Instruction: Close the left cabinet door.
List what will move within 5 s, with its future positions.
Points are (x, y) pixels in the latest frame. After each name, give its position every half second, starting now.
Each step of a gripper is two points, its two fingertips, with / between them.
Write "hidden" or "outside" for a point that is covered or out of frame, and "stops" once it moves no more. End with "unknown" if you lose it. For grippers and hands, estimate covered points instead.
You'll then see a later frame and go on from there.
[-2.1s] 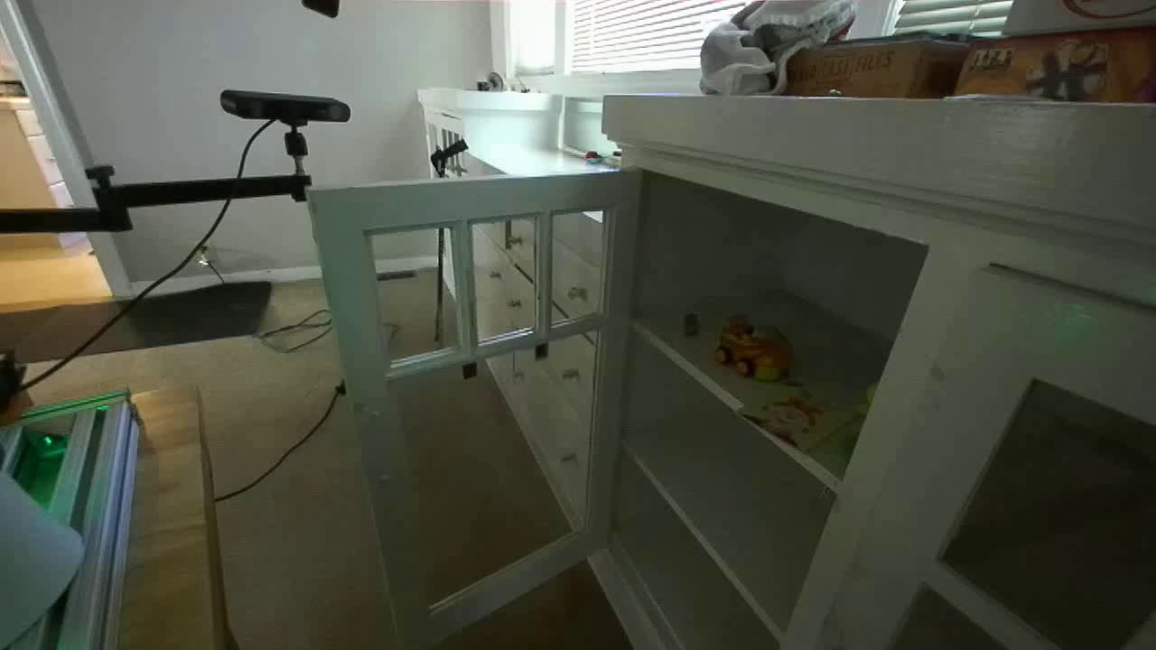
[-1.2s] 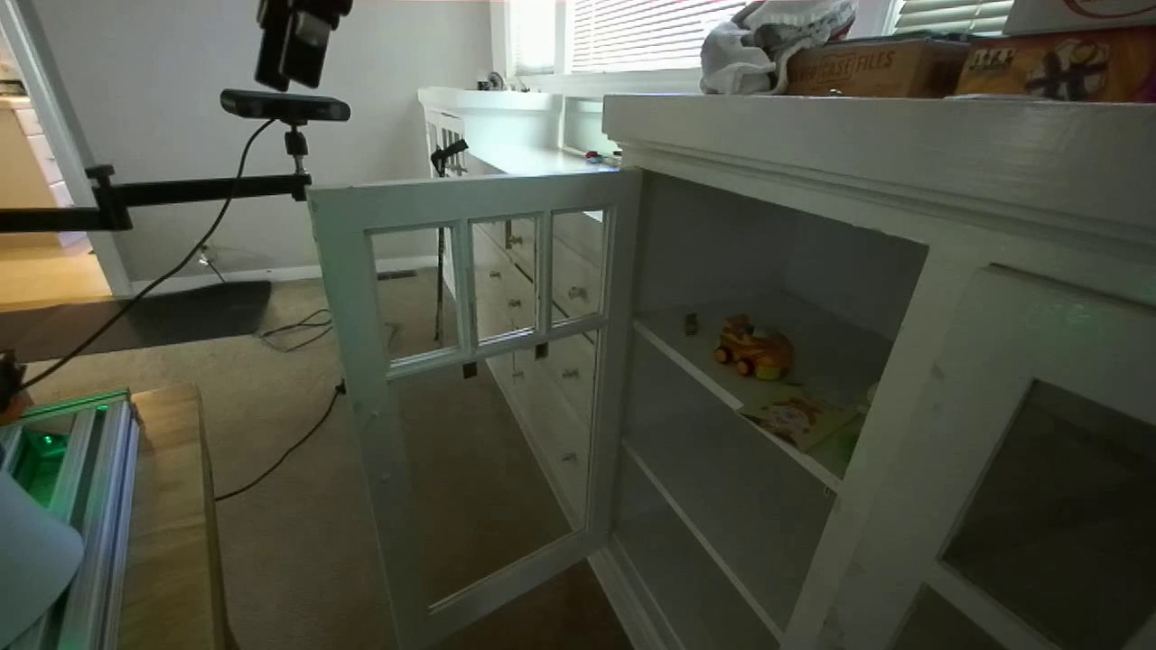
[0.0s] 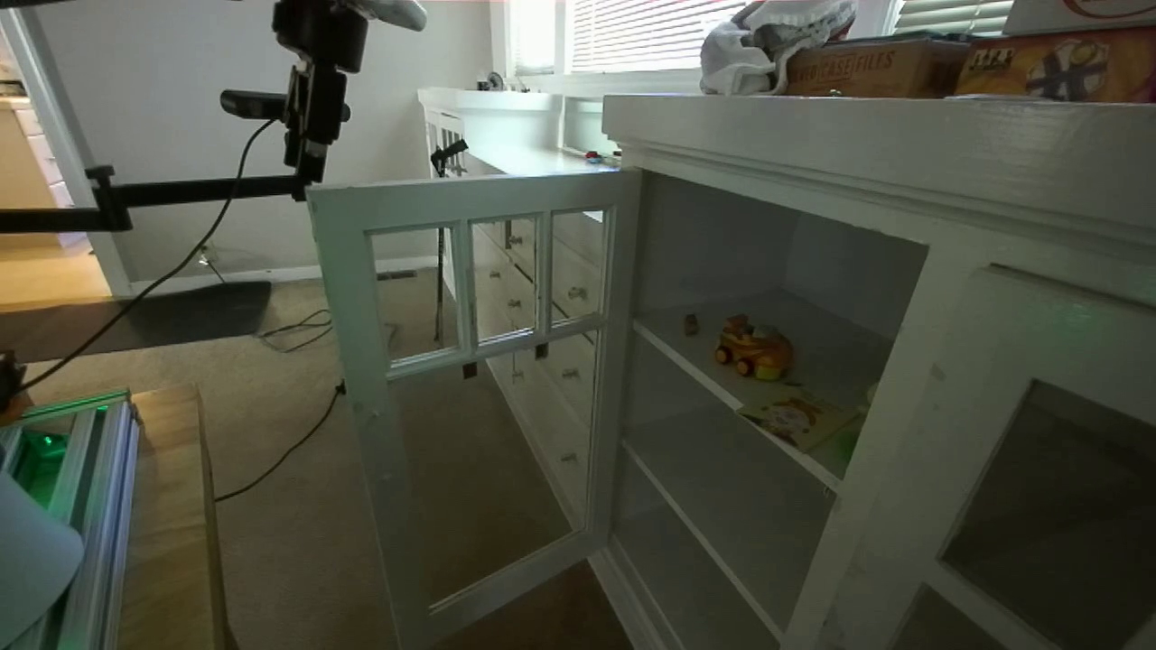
white glass-paned cabinet door: (489, 397) (489, 397) (490, 399) (493, 404) (503, 414) (520, 428) (544, 439) (580, 447) (638, 450) (695, 446) (729, 440)
gripper: (314, 180)/(301, 169) (356, 202)/(341, 188) (394, 201)/(364, 200) (427, 190)/(391, 204) (458, 198)/(421, 212) (500, 211)/(457, 223) (560, 227)/(506, 237) (628, 223)/(566, 236) (711, 224)/(640, 240) (787, 203)/(712, 222) (739, 209)/(676, 222)

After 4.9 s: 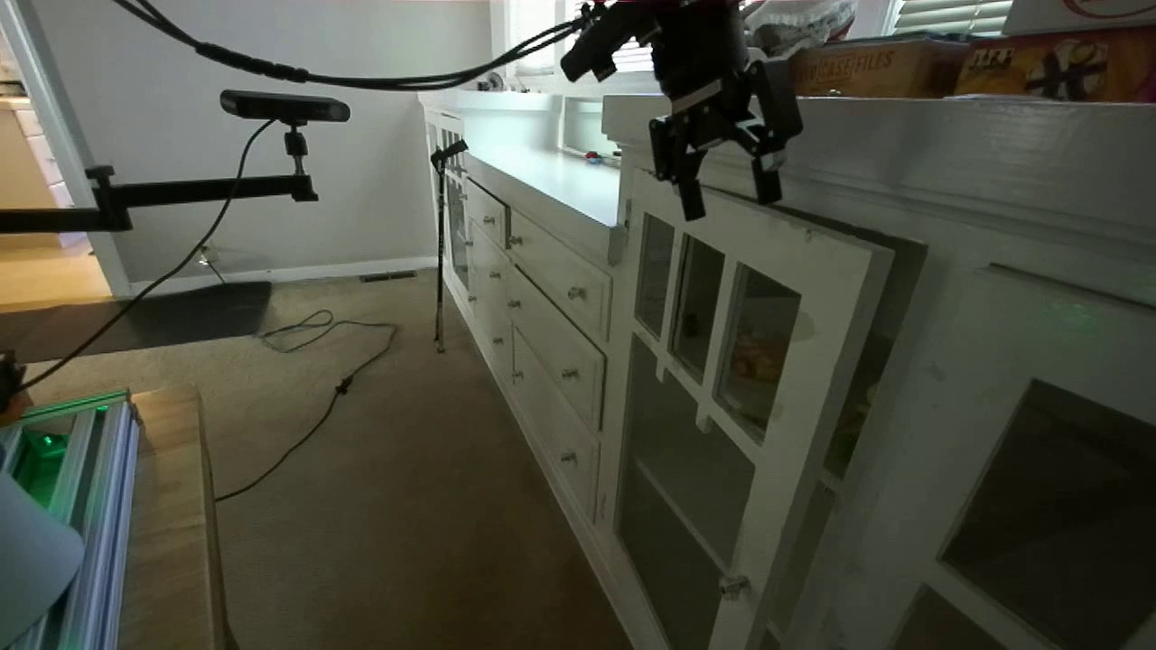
gripper: (771, 200)/(702, 217) (682, 237)/(631, 231) (726, 260)/(665, 244) (780, 247)/(710, 234) (806, 259)/(733, 247) (816, 263)/(741, 251) (820, 263)/(744, 252) (811, 284)/(735, 272) (734, 282)/(660, 268) (555, 170)/(503, 165) (529, 129)/(479, 129)

